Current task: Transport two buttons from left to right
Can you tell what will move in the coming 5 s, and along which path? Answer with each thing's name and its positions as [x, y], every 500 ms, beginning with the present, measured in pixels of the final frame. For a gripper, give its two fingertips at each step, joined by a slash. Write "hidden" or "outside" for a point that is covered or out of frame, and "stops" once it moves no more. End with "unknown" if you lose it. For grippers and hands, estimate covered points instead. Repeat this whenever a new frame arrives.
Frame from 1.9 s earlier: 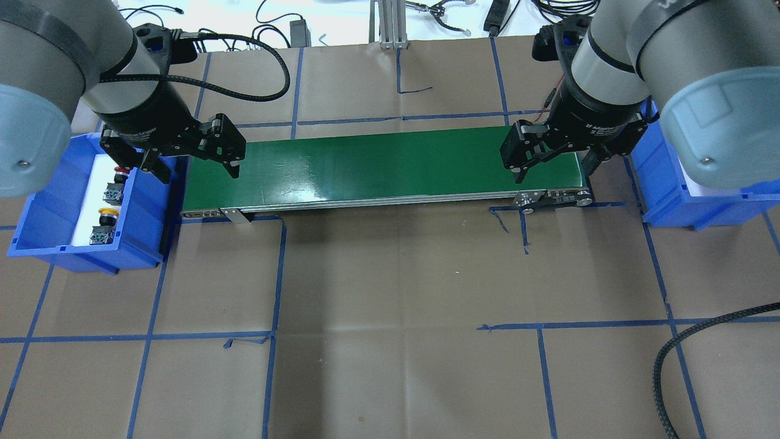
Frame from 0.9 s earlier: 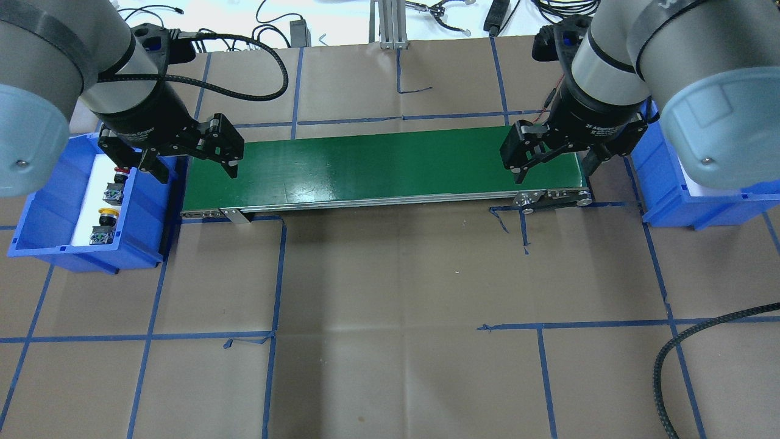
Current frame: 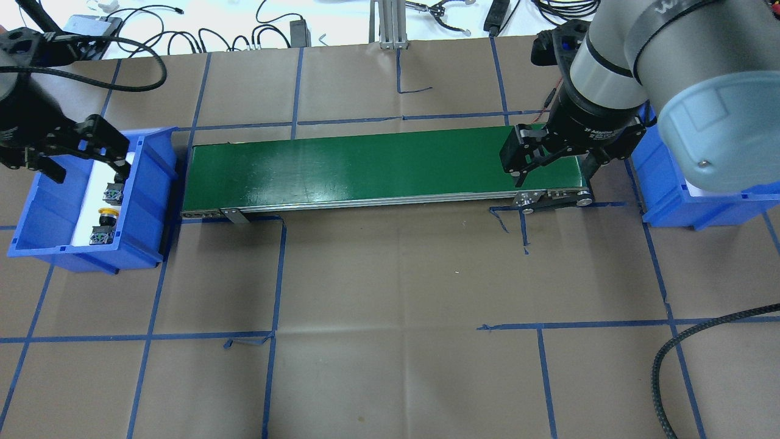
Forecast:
yellow push button: [105, 226] [105, 226] [105, 226] [105, 226] [105, 226] [105, 226] [105, 226] [105, 226] [105, 226] [99, 223] [78, 204]
robot's left gripper: [67, 178]/[127, 172] outside/[55, 206] [13, 238]/[65, 232] [33, 239]/[82, 235] [52, 235]/[97, 231] [64, 237]/[107, 234] [75, 239]/[116, 236] [83, 239]/[123, 236] [90, 236]/[125, 233] [96, 234]/[113, 232] [67, 216]/[85, 214]

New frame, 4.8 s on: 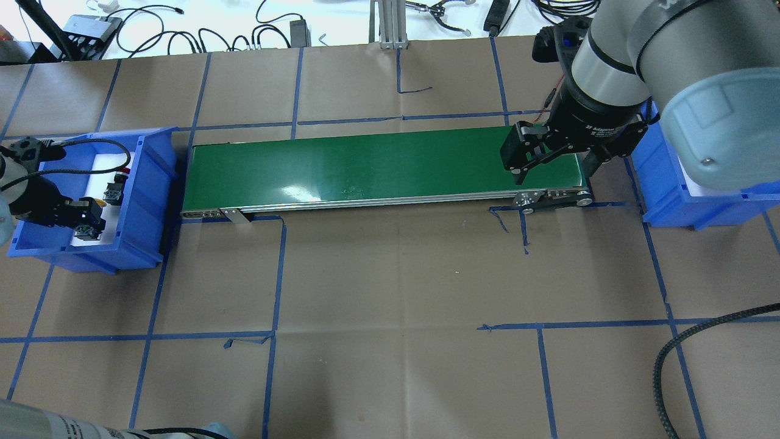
yellow push button: [90, 220] [63, 183] [76, 153] [140, 144] [188, 153] [224, 166] [239, 171] [249, 172] [261, 172] [273, 172] [285, 171]
robot's left gripper: [84, 227]/[102, 225] [42, 196]/[61, 194] [64, 159]/[85, 158] [135, 149]/[156, 149] [197, 160]/[217, 159] [226, 174]/[244, 173] [231, 179]/[249, 177] [212, 166]/[254, 161] [184, 155]/[233, 149] [137, 151]/[188, 144] [60, 163]/[110, 159]

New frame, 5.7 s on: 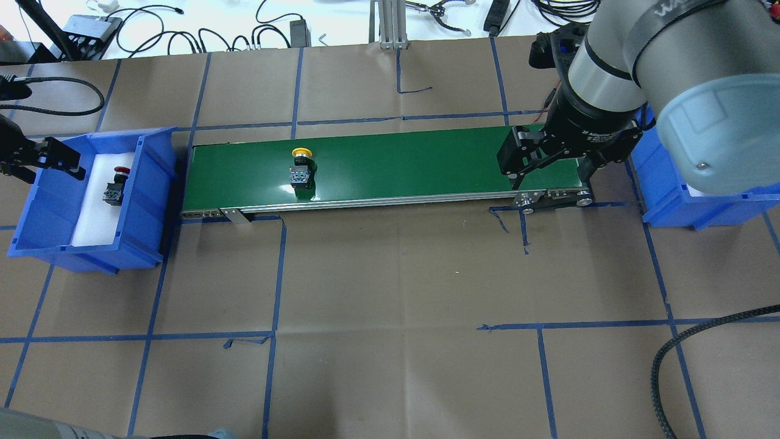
yellow push button: [301, 169] [314, 167] [326, 167] [338, 166] [350, 166] [361, 165] [373, 164] [385, 163] [398, 162] [410, 161] [421, 160]
red push button: [117, 187] [117, 187] [117, 187] [117, 187] [117, 187] [111, 180] [84, 163] [80, 149] [130, 155] [186, 167] [205, 169]
robot's left gripper: [35, 179]/[81, 175] [61, 178]/[103, 176] [86, 179]/[126, 178] [95, 181]/[134, 180] [100, 181]/[134, 180] [111, 178]/[125, 177] [80, 159]/[95, 158] [69, 149]/[85, 147] [128, 149]/[145, 146] [185, 167]/[201, 163] [202, 166]/[217, 163]
robot's right gripper: [515, 183]/[578, 177] [515, 184]/[578, 178] [516, 184]/[578, 178] [516, 184]/[579, 177] [516, 184]/[579, 178] [515, 184]/[578, 178] [515, 185]/[578, 179] [512, 183]/[574, 177] [498, 164]/[554, 159] [482, 152]/[534, 149] [467, 143]/[513, 143]

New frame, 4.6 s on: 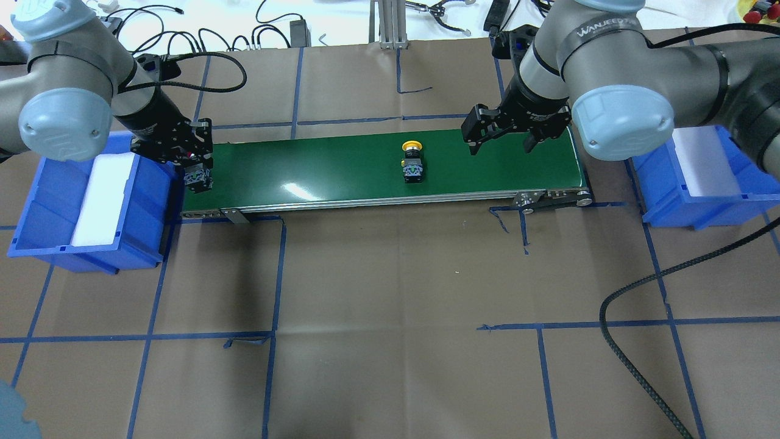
yellow push button: [413, 161] [424, 160] [435, 160] [445, 159] [456, 159] [466, 158] [476, 158] [486, 157] [497, 156] [509, 154] [524, 136]
red push button: [199, 169] [207, 168] [216, 167] [226, 168] [235, 168] [245, 168] [255, 167] [265, 167] [275, 167] [286, 166] [296, 166]
robot's left gripper: [194, 168]/[210, 164] [202, 165]/[217, 162] [211, 164]/[226, 162] [219, 165]/[234, 164] [200, 156]/[238, 153] [174, 155]/[223, 151] [174, 171]/[231, 163] [174, 187]/[235, 178] [171, 186]/[232, 178] [171, 186]/[232, 179] [164, 185]/[226, 180]
robot's right gripper: [475, 150]/[525, 148] [469, 141]/[514, 142] [472, 146]/[517, 148] [475, 145]/[520, 147] [474, 144]/[519, 147] [473, 145]/[516, 147] [472, 148]/[514, 151] [472, 155]/[513, 157] [479, 159]/[521, 160] [493, 163]/[528, 162] [510, 150]/[530, 149]

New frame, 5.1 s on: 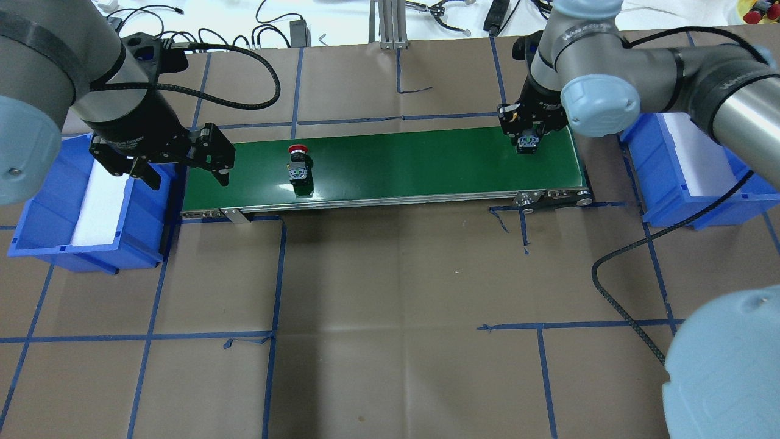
yellow push button: [526, 133] [638, 126] [732, 124] [719, 156] [708, 170] [701, 178] stops
red push button: [299, 166] [310, 165] [321, 164] [332, 163] [342, 163] [352, 162] [362, 161] [373, 160] [385, 159] [397, 159] [407, 158]
robot's right gripper: [517, 141]/[537, 140] [626, 111]/[648, 109] [722, 129]/[745, 127] [709, 163]/[730, 160] [694, 182]/[714, 180] [690, 189]/[710, 187] [684, 186]/[726, 181] [709, 144]/[759, 139] [640, 89]/[691, 88] [573, 104]/[625, 104] [540, 116]/[592, 117]

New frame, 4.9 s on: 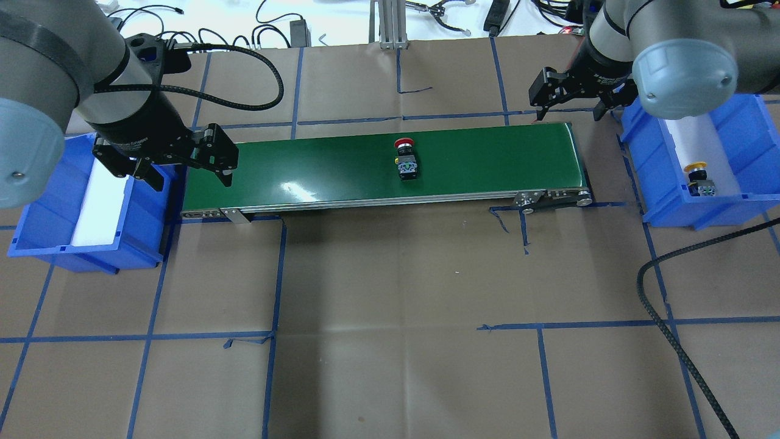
red push button: [406, 159] [418, 157] [428, 157] [440, 156] [453, 156] [466, 154] [477, 153] [487, 153] [497, 153] [510, 152] [523, 152]
robot's right gripper: [542, 115]/[594, 116] [536, 121]/[588, 122] [534, 123]/[585, 124] [530, 126]/[580, 127] [528, 128]/[577, 129] [517, 133]/[564, 136] [512, 135]/[558, 138] [493, 140]/[538, 141] [485, 147]/[529, 148] [487, 159]/[530, 159] [510, 171]/[535, 170]

